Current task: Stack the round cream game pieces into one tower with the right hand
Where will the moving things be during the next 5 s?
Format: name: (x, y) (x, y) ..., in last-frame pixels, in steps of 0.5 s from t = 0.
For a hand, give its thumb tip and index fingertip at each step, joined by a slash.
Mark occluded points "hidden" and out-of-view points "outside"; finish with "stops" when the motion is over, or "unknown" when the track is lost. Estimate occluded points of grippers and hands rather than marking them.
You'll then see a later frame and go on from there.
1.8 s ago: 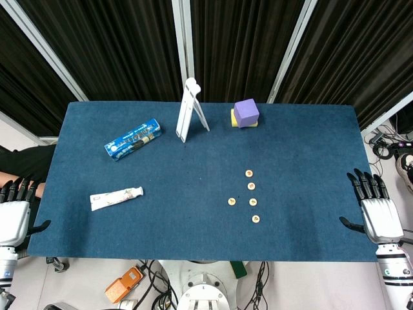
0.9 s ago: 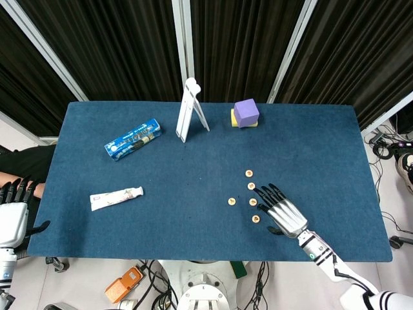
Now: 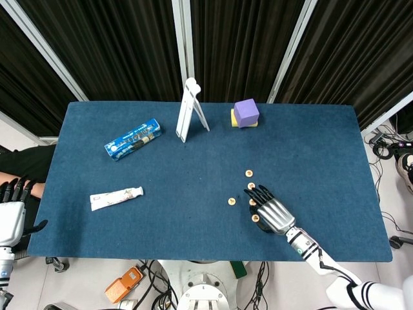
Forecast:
round cream game piece: (256, 218) (247, 205) (235, 201) stops
round cream game piece: (253, 202) hidden hidden hidden hidden (253, 202) (253, 202) (253, 201) (245, 199) (234, 199) (234, 200)
right robot hand: (257, 223)/(252, 212) (248, 209)/(244, 200) (237, 205)/(232, 195) (235, 205)/(230, 195) (235, 205)/(229, 195) (246, 206)/(240, 193) (254, 207)/(249, 195) (254, 206)/(250, 196) (246, 204)/(241, 194) (236, 204)/(230, 193) (236, 204)/(229, 194)

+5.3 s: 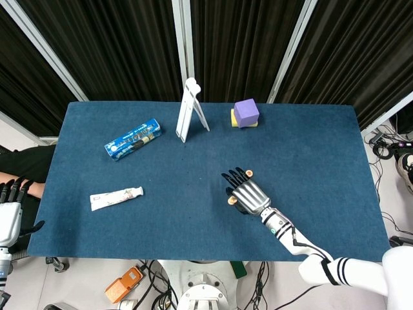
round cream game piece: hidden (251, 186) (251, 186) (248, 190) (239, 196) (235, 199) stops
right robot hand: (236, 205)/(228, 194) (252, 193)/(247, 180) (253, 192)/(249, 180) (249, 195)/(245, 184) (241, 201)/(236, 190) (238, 203)/(232, 193) (239, 201)/(232, 189) (244, 192)/(238, 179) (252, 180)/(247, 167) (250, 177)/(247, 167) (246, 183)/(242, 173)

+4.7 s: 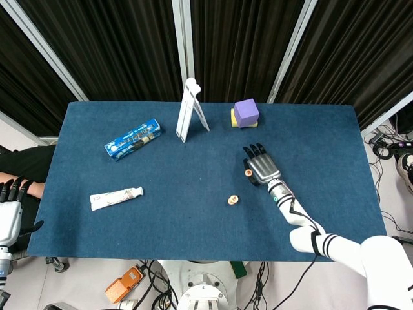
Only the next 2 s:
round cream game piece: (248, 172) (243, 182) (238, 193) (235, 198) (235, 198)
right robot hand: (250, 177)/(247, 167) (244, 187)/(239, 176) (240, 197)/(234, 187) (238, 202)/(231, 193) (238, 202)/(230, 192)

